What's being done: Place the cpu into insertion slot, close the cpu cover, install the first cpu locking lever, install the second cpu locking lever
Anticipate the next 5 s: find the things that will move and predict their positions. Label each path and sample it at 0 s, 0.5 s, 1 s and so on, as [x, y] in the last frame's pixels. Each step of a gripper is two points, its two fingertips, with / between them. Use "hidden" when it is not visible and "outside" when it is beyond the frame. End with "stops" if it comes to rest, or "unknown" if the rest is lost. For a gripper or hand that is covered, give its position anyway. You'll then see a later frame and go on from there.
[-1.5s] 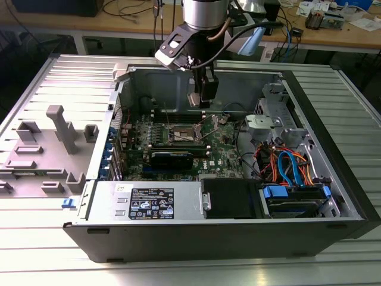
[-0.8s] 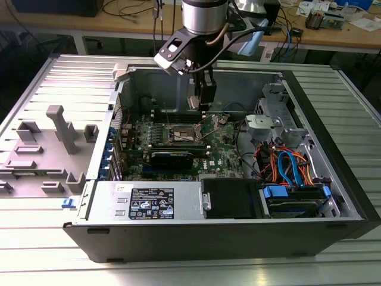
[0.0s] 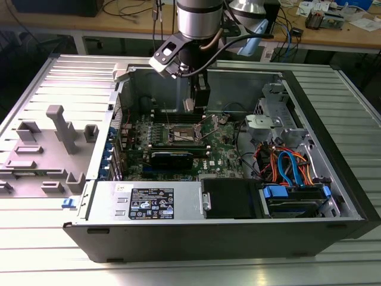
silver CPU chip: [193, 105] [192, 106] [192, 106] [191, 106] [191, 106] [191, 106] [191, 107] [191, 108] [191, 110] stops
gripper: [198, 112]/[195, 100] [198, 113]/[195, 100] [198, 113]/[195, 100] [196, 113]/[193, 100] [196, 113]/[193, 100] [196, 113]/[193, 100] [196, 114]/[193, 101] [196, 115]/[193, 103] [195, 118]/[192, 106] stops

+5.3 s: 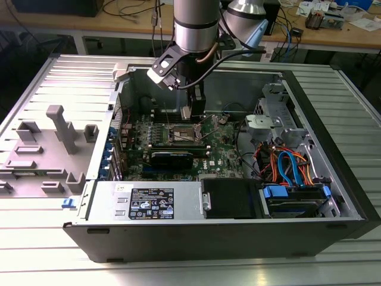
silver CPU chip: [190, 113] [190, 114] [190, 116] [189, 118] [188, 119] [188, 121] [187, 122] [186, 124] [187, 125] stops
gripper: [195, 120]/[192, 108] [194, 121]/[192, 108] [194, 123]/[192, 110] [194, 126]/[191, 113] [193, 127]/[191, 114] [192, 129]/[191, 116] [190, 129]/[190, 117] [189, 131]/[188, 118] [189, 133]/[188, 121] stops

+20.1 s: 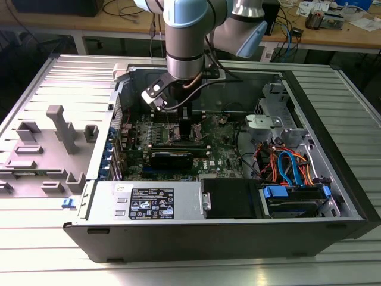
gripper: [185, 139]/[185, 124] [185, 136]/[185, 124] [185, 133]/[184, 128] [184, 131]/[184, 130] [184, 131]/[184, 130] [185, 131]/[185, 130] [185, 130]/[185, 130] [185, 127]/[185, 127] [185, 127]/[185, 126] stops

